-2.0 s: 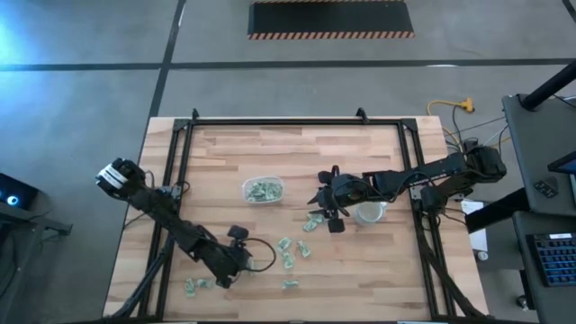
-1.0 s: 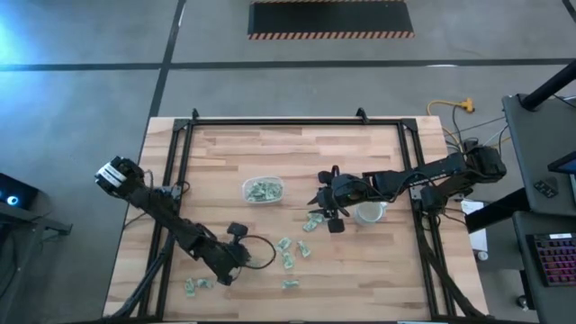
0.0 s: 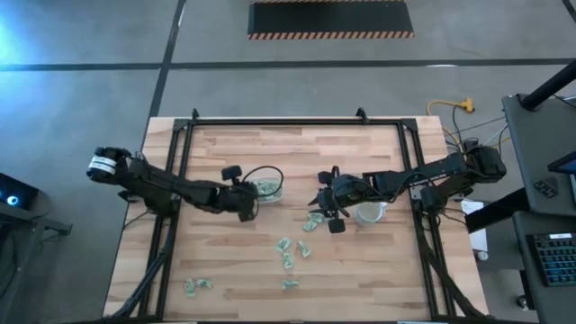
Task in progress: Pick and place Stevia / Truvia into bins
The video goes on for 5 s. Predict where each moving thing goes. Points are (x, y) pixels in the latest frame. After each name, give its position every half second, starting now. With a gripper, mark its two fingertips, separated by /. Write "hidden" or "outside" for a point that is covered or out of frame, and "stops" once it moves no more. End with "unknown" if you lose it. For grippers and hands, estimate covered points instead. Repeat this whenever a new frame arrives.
green sweetener packet: (315, 217) (315, 217) (315, 217) (315, 217) (315, 217) (315, 217) (315, 217) (315, 217) (315, 217) (312, 214) (298, 206)
robot's left gripper: (253, 187)/(253, 187) (252, 185)/(254, 195) (249, 200)/(251, 214) (252, 220)/(252, 236) (252, 223)/(252, 238) stops
robot's right gripper: (309, 211)/(308, 206) (309, 211)/(308, 206) (312, 217)/(311, 212) (312, 215)/(312, 208) (310, 217)/(310, 209) (309, 215)/(309, 210) (309, 213)/(309, 212) (311, 217)/(311, 210) (311, 215)/(311, 212) (308, 209)/(308, 209) (282, 187)/(282, 187)

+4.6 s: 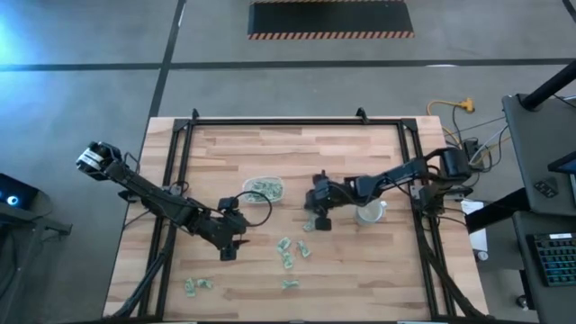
green sweetener packet: (311, 213) (295, 204) (278, 194) (268, 188) stops
robot's left gripper: (249, 224)/(249, 239) (249, 224)/(249, 239) (248, 228)/(247, 243) (247, 228)/(246, 243) (233, 239)/(232, 254) (212, 264)/(213, 278) (211, 278)/(213, 292) (205, 279)/(207, 290) (208, 278)/(209, 289) (208, 283)/(208, 284) (225, 256)/(225, 256)
robot's right gripper: (305, 207)/(305, 207) (277, 183)/(277, 183) (266, 186)/(266, 186) (271, 195)/(271, 189) (277, 197)/(275, 188) (290, 213)/(287, 205) (291, 219)/(288, 211) (291, 221)/(289, 214) (291, 222)/(289, 215) (291, 222)/(289, 216) (296, 215)/(294, 210)

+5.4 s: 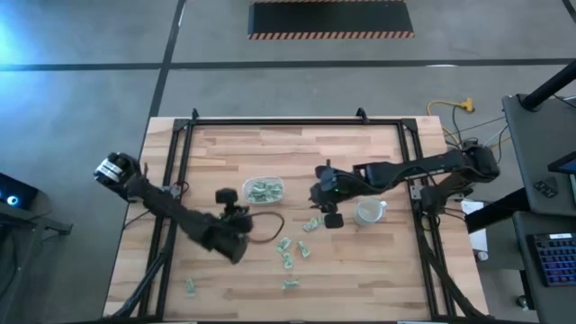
robot's left gripper: (248, 207)/(248, 207) (262, 184)/(262, 184) (260, 182)/(260, 182) (258, 184)/(259, 186) (259, 174)/(263, 187) (255, 195)/(257, 209) (252, 202)/(254, 217) (252, 202)/(254, 217) (246, 210)/(247, 225) (238, 216)/(239, 231) (239, 216)/(241, 231)
robot's right gripper: (310, 207)/(309, 201) (320, 204)/(320, 198) (324, 205)/(323, 199) (322, 204)/(321, 199) (320, 207)/(320, 202) (321, 216)/(320, 211) (323, 220)/(322, 213) (320, 218)/(319, 215) (314, 213)/(314, 213) (318, 217)/(318, 213) (321, 221)/(320, 214)

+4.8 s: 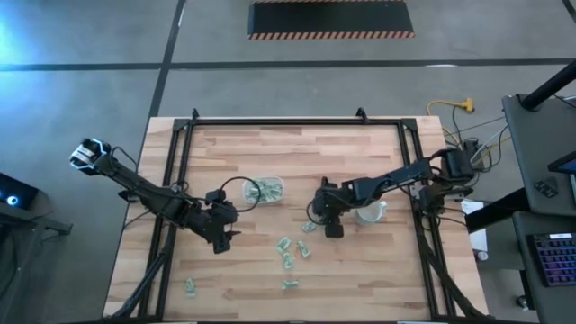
green sweetener packet: hidden hidden hidden (284, 186) (274, 185) (266, 185) stops
robot's left gripper: (238, 216)/(240, 231) (239, 216)/(241, 231) (239, 216)/(241, 231) (240, 213)/(242, 228) (241, 214)/(243, 229) (241, 214)/(243, 229) (240, 214)/(242, 229) (228, 241)/(227, 256) (201, 273)/(206, 285) (191, 285)/(200, 296) (187, 285)/(195, 296)
robot's right gripper: (320, 221)/(319, 214) (321, 219)/(321, 215) (320, 215)/(320, 215) (294, 195)/(294, 195) (272, 182)/(272, 182) (267, 182)/(267, 182) (265, 186)/(266, 178) (289, 195)/(288, 186) (306, 208)/(304, 200) (310, 214)/(308, 206) (308, 215)/(306, 208)

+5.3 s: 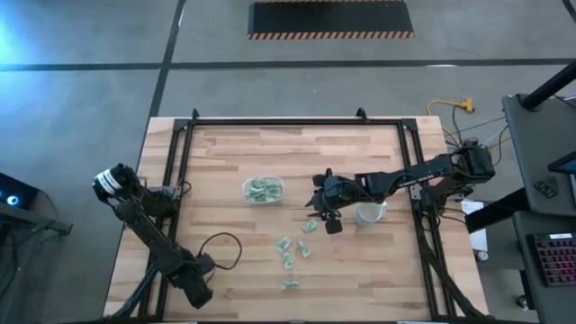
green sweetener packet: (310, 225) (310, 225) (310, 225) (310, 225) (310, 225) (310, 225) (310, 225) (302, 215) (294, 206) (286, 198) (278, 195)
robot's left gripper: (189, 285)/(194, 292) (203, 286)/(203, 286) (247, 236)/(247, 237) (255, 189)/(255, 190) (253, 182)/(254, 183) (254, 179)/(257, 190) (250, 184)/(254, 197) (249, 192)/(252, 205) (246, 202)/(248, 215) (241, 218)/(242, 231) (239, 223)/(239, 236)
robot's right gripper: (307, 215)/(305, 208) (307, 215)/(305, 208) (305, 214)/(303, 207) (305, 213)/(303, 208) (307, 214)/(306, 209) (309, 224)/(308, 219) (311, 228)/(308, 222) (312, 226)/(311, 219) (309, 217)/(309, 217) (277, 192)/(277, 192) (272, 189)/(272, 187)

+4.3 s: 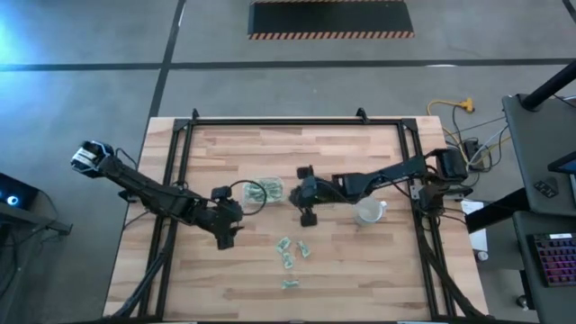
green sweetener packet: (290, 200) (281, 196) (273, 193) (266, 190) stops
green sweetener packet: (284, 245) (284, 245) (284, 245) (284, 245) (284, 245) (284, 245) hidden hidden hidden (256, 191) (258, 190)
robot's left gripper: (243, 213)/(244, 226) (240, 222)/(240, 235) (240, 222)/(239, 236) (265, 232)/(263, 246) (276, 236)/(276, 249) (279, 237)/(281, 249) (278, 241)/(279, 251) (272, 243)/(272, 244) (251, 203)/(251, 203) (245, 189)/(245, 189) (251, 191)/(252, 193)
robot's right gripper: (289, 200)/(289, 199) (269, 189)/(269, 189) (273, 190)/(273, 183) (299, 204)/(298, 196) (313, 219)/(312, 212) stops

